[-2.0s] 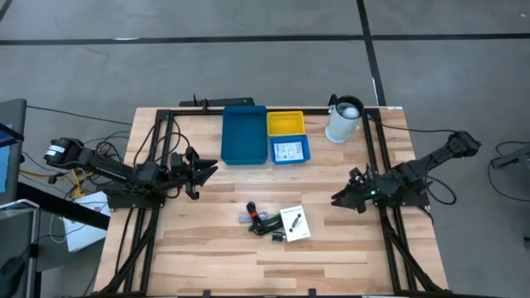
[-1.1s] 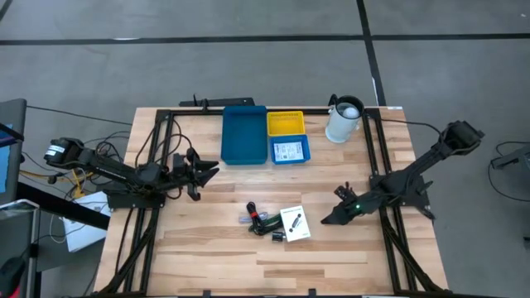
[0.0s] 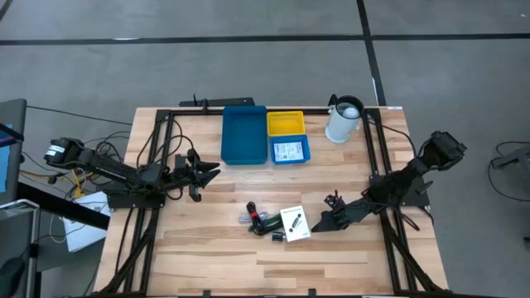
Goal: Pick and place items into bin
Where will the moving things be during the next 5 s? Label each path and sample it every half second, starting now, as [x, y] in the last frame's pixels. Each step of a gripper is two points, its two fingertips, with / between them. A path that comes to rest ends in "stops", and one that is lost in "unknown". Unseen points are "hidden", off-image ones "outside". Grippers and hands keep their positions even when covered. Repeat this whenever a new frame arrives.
white booklet: [295, 223] [295, 223] [295, 223] [295, 223] [295, 223] [295, 223] [294, 223] [294, 220] [291, 208] [290, 188] [289, 163]
robot's right gripper: [311, 231]/[316, 231] [308, 228]/[313, 228] [303, 235]/[309, 234] [301, 235]/[307, 233] [301, 233]/[306, 232] [302, 233]/[304, 233] [302, 234]/[304, 233] [303, 233]/[304, 232] [300, 224]/[301, 223] [298, 199]/[298, 197] [304, 168]/[305, 166]

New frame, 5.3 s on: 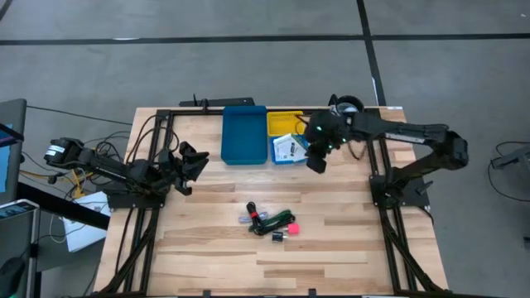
robot's right gripper: [306, 154]/[306, 151] [310, 146]/[310, 143] [310, 148]/[310, 145] [309, 153]/[309, 144] [309, 150]/[310, 138] [312, 190]/[310, 179] [309, 225]/[306, 216] [303, 230]/[300, 217] [299, 235]/[296, 220] [296, 238]/[293, 224] [294, 235]/[292, 223]

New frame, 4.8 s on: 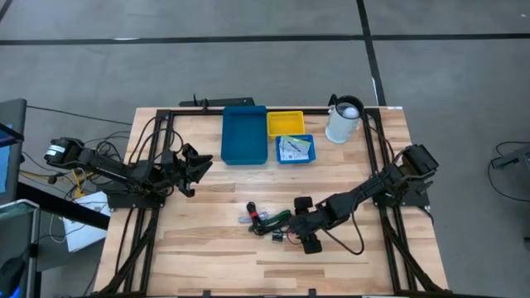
pink plug adapter: [292, 228] [292, 228] [292, 228] [292, 228] [292, 229] [292, 232] hidden hidden hidden [289, 107] [287, 97]
robot's right gripper: [295, 237]/[293, 224] [292, 234]/[290, 224] [293, 233]/[291, 224] [292, 233]/[291, 225] [293, 234]/[292, 227] [295, 236]/[293, 229] [295, 231]/[294, 223] [286, 197]/[284, 189] [282, 143]/[283, 135] [289, 109]/[292, 102] [285, 98]/[288, 92]

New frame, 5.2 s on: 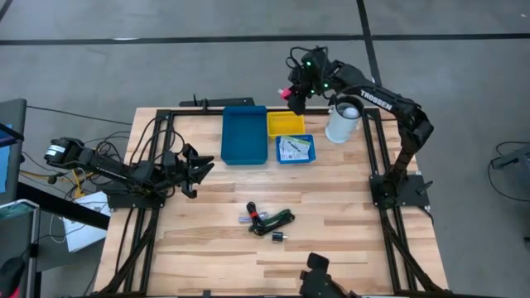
pink plug adapter: [286, 94] [289, 101] [288, 108] [287, 111] hidden hidden hidden [291, 130] stops
robot's right gripper: [286, 97]/[288, 92] [289, 105]/[291, 99] [287, 112]/[290, 106] [284, 120]/[287, 114] [283, 123]/[287, 116] [275, 123]/[277, 113] [278, 184]/[275, 173] [277, 215]/[275, 203] [278, 229]/[277, 216] [280, 239]/[278, 226] [277, 241]/[276, 228]

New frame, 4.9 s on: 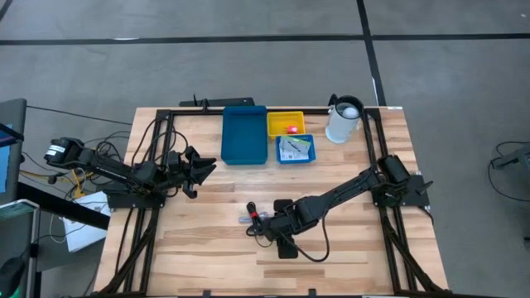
robot's right gripper: [277, 241]/[276, 228] [275, 241]/[275, 228] [280, 241]/[280, 229] [279, 244]/[279, 232] [278, 245]/[277, 233] [278, 247]/[277, 236] [278, 246]/[277, 237] [282, 248]/[281, 239] [282, 240]/[280, 232] [275, 202]/[275, 193] [277, 153]/[278, 146]

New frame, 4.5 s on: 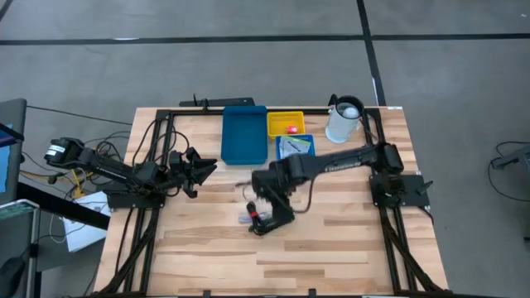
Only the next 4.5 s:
black plug adapter: hidden hidden hidden [288, 102] [287, 102] [289, 119] hidden [294, 123] stops
robot's left gripper: [217, 160]/[217, 165] [217, 160]/[217, 165] [216, 158]/[216, 163] [213, 151]/[215, 155] [213, 151]/[215, 156] [211, 149]/[213, 154] [207, 147]/[210, 153] [210, 155]/[213, 161] [197, 136]/[201, 141] [214, 173]/[214, 179]
robot's right gripper: [275, 202]/[275, 193] [277, 153]/[278, 146] [285, 114]/[287, 108] [290, 110]/[292, 103] [288, 109]/[290, 102] [288, 121]/[290, 114] [289, 136]/[291, 128] [276, 176]/[276, 167] [269, 205]/[270, 196] [274, 224]/[275, 215]

